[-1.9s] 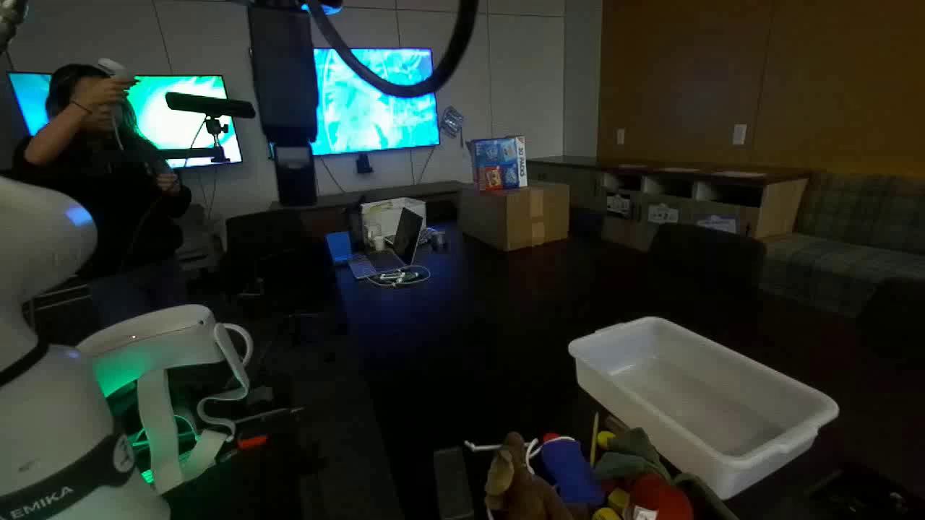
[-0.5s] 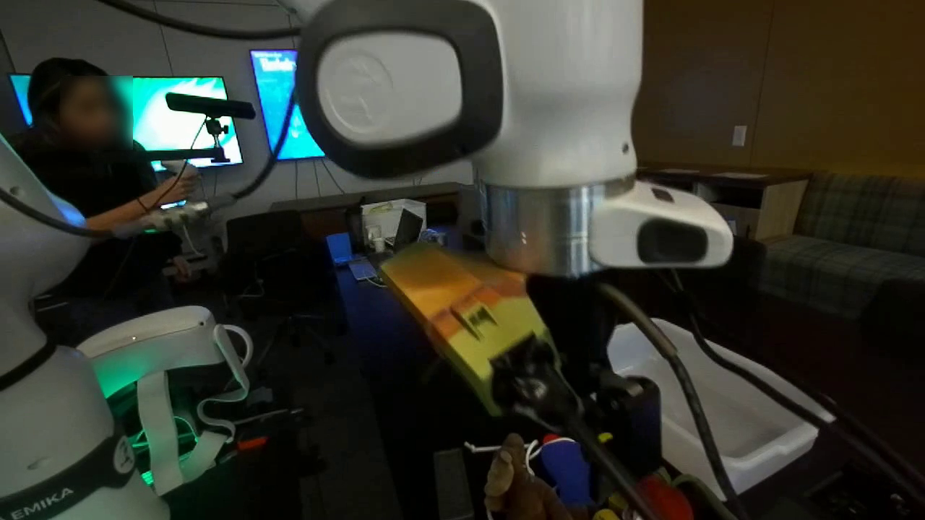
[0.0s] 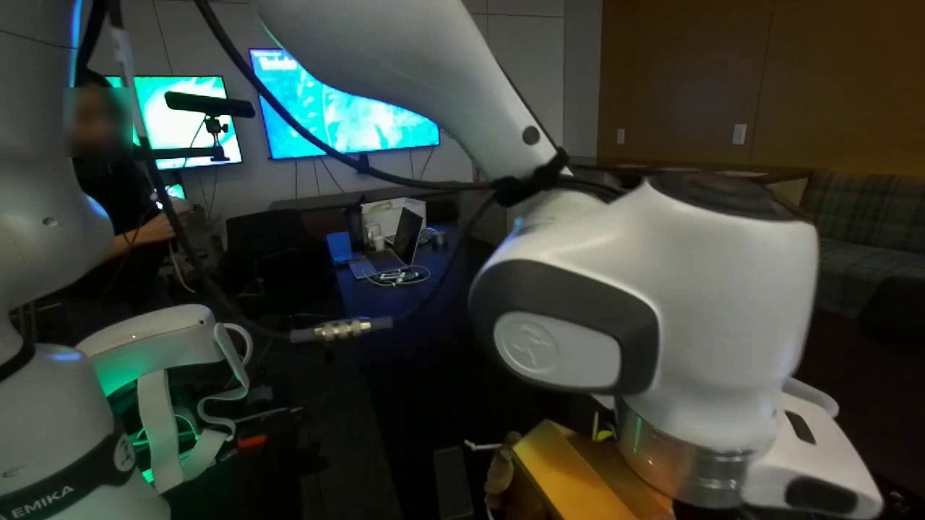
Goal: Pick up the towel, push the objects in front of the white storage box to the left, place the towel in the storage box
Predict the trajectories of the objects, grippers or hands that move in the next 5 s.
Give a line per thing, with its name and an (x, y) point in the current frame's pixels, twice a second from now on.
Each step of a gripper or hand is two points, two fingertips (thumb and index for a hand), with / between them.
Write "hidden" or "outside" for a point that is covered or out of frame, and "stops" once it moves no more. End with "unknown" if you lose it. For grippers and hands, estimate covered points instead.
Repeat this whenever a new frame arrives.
operator's controller hand: (176, 202)/(191, 211) (168, 223)/(184, 230) (169, 238)/(186, 245) (164, 243)/(181, 250) (148, 220)/(164, 226) (109, 153)/(126, 159) (83, 107)/(101, 115) (97, 144)/(113, 152) (110, 181)/(125, 189) (123, 212)/(137, 219) (138, 219)/(154, 226)

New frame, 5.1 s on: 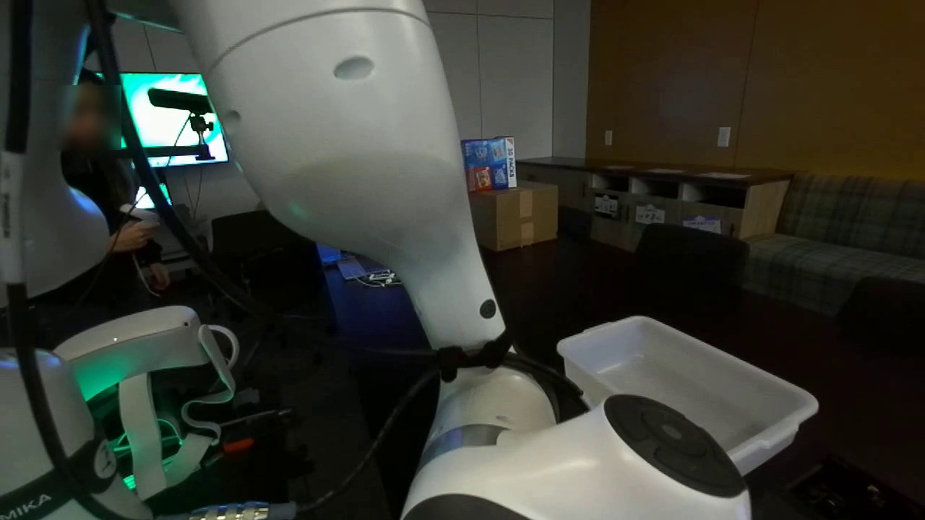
white towel: hidden hidden hidden hidden hidden hidden (444, 494) (416, 448) (414, 424) (436, 412) (505, 401)
gray T-shaped block: hidden hidden hidden hidden hidden (429, 486) (405, 450) (376, 411) (375, 394) stops
operator's controller hand: (140, 220)/(156, 227) (151, 217)/(167, 223) (160, 212)/(175, 217) (169, 208)/(183, 214) (188, 206)/(202, 212) (213, 205)/(227, 210) (221, 196)/(234, 200) (221, 183)/(234, 186) (219, 179)/(232, 183) (197, 160)/(210, 164) (188, 128)/(202, 133)
gripper: outside outside outside outside outside outside (468, 480)/(465, 468) (419, 415)/(417, 406) (416, 385)/(414, 376) (444, 378)/(442, 369) (513, 363)/(508, 353)

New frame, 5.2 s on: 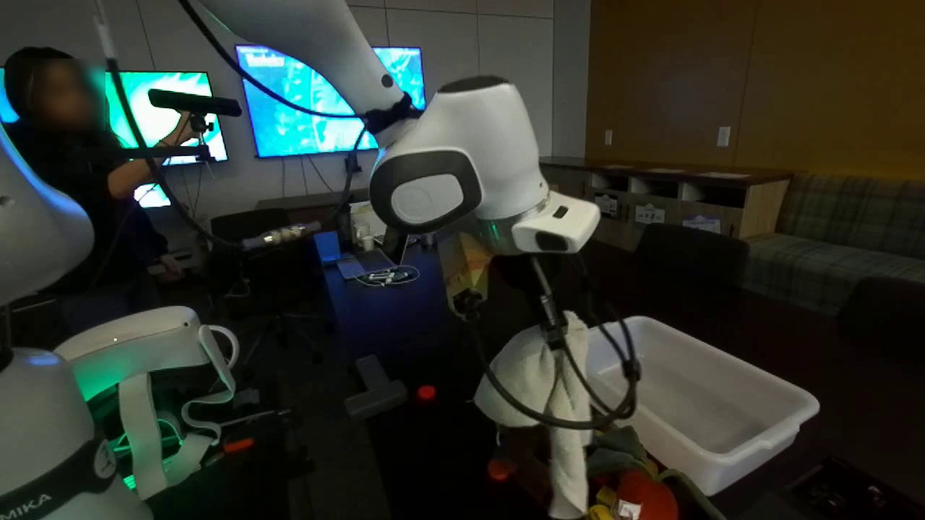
white towel: (541, 396) (692, 415) (710, 488) hidden (711, 511) (658, 506) (588, 493) (525, 463) (466, 429) (448, 406) (474, 409)
brown plush toy: (529, 445) (529, 445) (529, 445) (529, 445) (529, 445) (516, 439) (499, 423) (484, 386) (475, 361) (474, 357) (467, 358)
blue pouch with white cord: (567, 422) (567, 422) (567, 422) (567, 422) hidden hidden hidden (531, 383) (527, 372) (526, 371) hidden
red plush vegetable with green leaves: (633, 475) (633, 475) (633, 475) hidden hidden hidden (596, 436) (553, 408) (519, 394) (515, 392) hidden
yellow dough tub: (603, 506) (603, 506) (603, 506) (598, 507) (582, 509) hidden hidden hidden (588, 443) stops
small orange-lidded tub: (499, 468) (499, 468) (499, 468) (499, 468) (499, 468) (491, 469) (476, 464) (454, 451) hidden hidden hidden
small orange cap: (426, 393) (426, 393) (426, 393) (426, 393) (426, 393) (426, 393) (426, 393) (413, 400) (381, 413) (369, 406) (369, 406)
yellow pencil: hidden (581, 415) (581, 415) hidden hidden hidden hidden (559, 398) stops
operator's controller hand: (188, 114)/(202, 120) (222, 152)/(236, 156) (228, 194)/(242, 198) (223, 213)/(237, 218) (224, 210)/(238, 215) (228, 203)/(241, 207) (231, 197)/(244, 201) (237, 192)/(249, 195) (239, 182)/(250, 185) (233, 164)/(246, 167) (207, 147)/(220, 151)
gripper: (556, 349)/(550, 338) (700, 343)/(684, 331) (740, 457)/(722, 441) outside/(695, 515) outside outside/(625, 512) (575, 490)/(568, 479) (501, 439)/(496, 431) (443, 392)/(440, 385) (441, 362)/(438, 356) (471, 346)/(467, 338)

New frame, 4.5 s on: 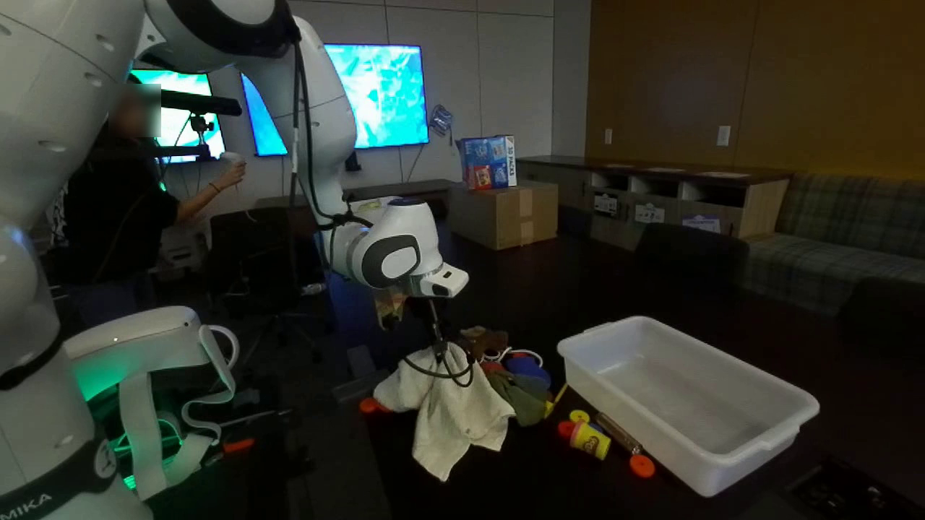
white towel: (447, 404) (475, 409) (522, 425) (594, 459) (640, 484) (640, 489) (610, 474) (568, 443) (529, 405) (503, 380) (544, 400)
brown plush toy: (474, 357) (467, 358) (462, 358) (460, 357) (460, 357) (460, 357) (460, 357) (460, 357) (457, 355) (450, 350) (448, 348)
blue pouch with white cord: (526, 371) hidden hidden hidden hidden hidden hidden hidden (506, 347) hidden hidden
red plush vegetable with green leaves: (515, 391) hidden hidden (507, 394) (507, 394) (507, 394) (506, 394) (501, 393) (471, 377) (453, 367) (454, 369)
yellow pencil: (556, 399) (556, 399) (556, 399) hidden hidden hidden hidden hidden hidden (552, 373) hidden
operator's controller hand: (233, 163)/(246, 166) (205, 146)/(218, 150) (197, 148)/(210, 152) (219, 178)/(232, 182) (235, 198)/(248, 202) (240, 202)/(252, 207) (244, 200)/(256, 205) (251, 198)/(264, 202) (243, 180)/(256, 183) (227, 159)/(239, 163) (211, 154)/(224, 159)
gripper: (442, 361)/(439, 354) (474, 345)/(469, 338) (537, 370)/(529, 359) (621, 423)/(607, 410) (658, 458)/(642, 448) (625, 470)/(612, 462) (574, 441)/(564, 435) (543, 402)/(534, 397) (503, 369)/(496, 364) (476, 336)/(469, 331) (508, 335)/(499, 330)

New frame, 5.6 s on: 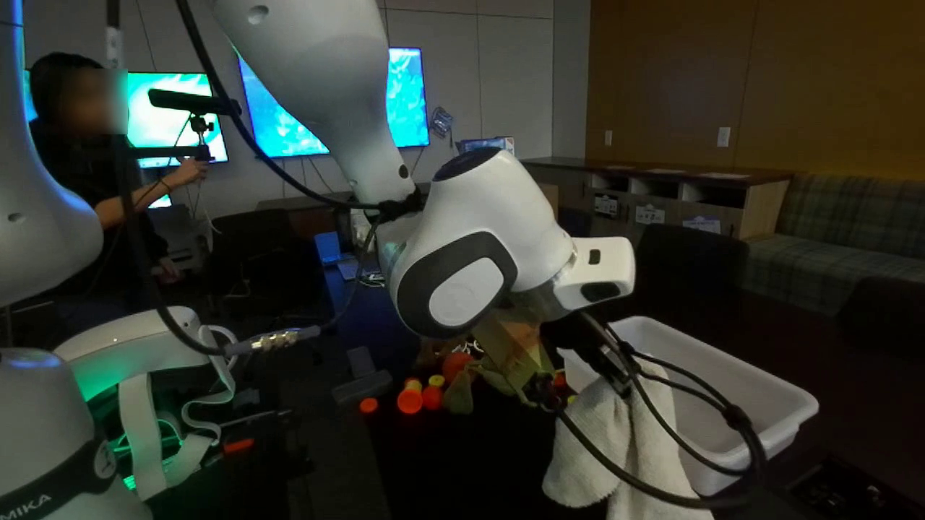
white towel: (627, 446) (682, 481) (695, 496) (701, 501) (701, 504) (667, 486) (619, 457) (556, 415) (526, 383) (539, 318) (616, 272)
orange lid: hidden hidden (642, 465) (642, 465) (642, 465) hidden hidden hidden hidden (556, 380) (556, 380)
yellow pencil: hidden hidden hidden hidden hidden hidden hidden (546, 339) (556, 326) (553, 317) (552, 316)
operator's controller hand: (194, 157)/(208, 163) (225, 193)/(239, 198) (240, 214)/(255, 218) (245, 220)/(259, 224) (253, 221)/(266, 225) (256, 218)/(269, 222) (260, 210)/(271, 215) (256, 191)/(268, 195) (247, 150)/(259, 153) (252, 115)/(265, 119) (299, 128)/(311, 128)
gripper: (630, 391)/(616, 381) (699, 450)/(682, 437) (698, 485)/(684, 472) (695, 508)/(683, 494) (670, 490)/(660, 477) (638, 455)/(629, 444) (598, 420)/(590, 411) (539, 386)/(534, 378) (509, 348)/(503, 341) (539, 275)/(532, 270) (612, 215)/(603, 210)

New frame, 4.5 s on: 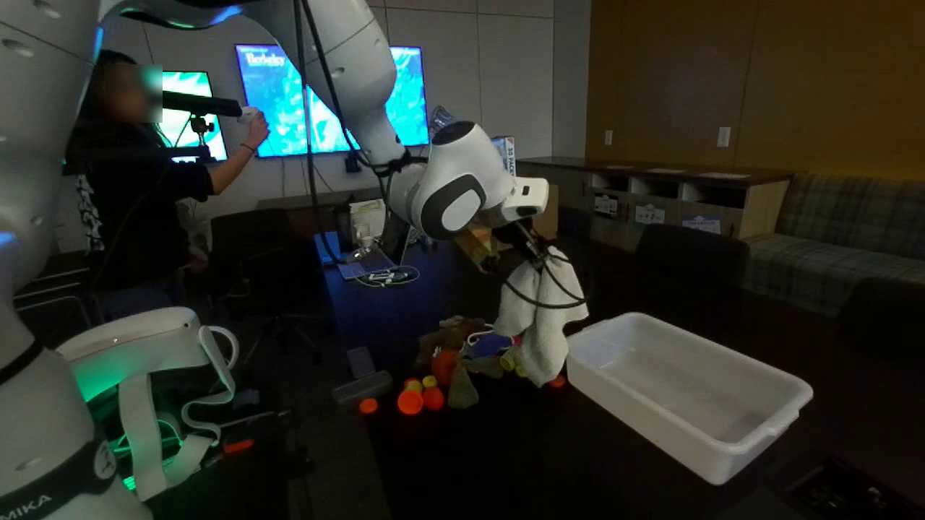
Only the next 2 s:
white towel: (541, 313) (621, 269) (671, 322) (687, 383) (689, 394)
operator's controller hand: (253, 113)/(266, 117) (302, 130)/(314, 129) (323, 133)/(335, 131) (265, 112)/(278, 115) (200, 109)/(215, 113)
gripper: (542, 270)/(536, 265) (618, 214)/(609, 208) (679, 247)/(662, 239) (716, 256)/(678, 241) (728, 260)/(672, 243)

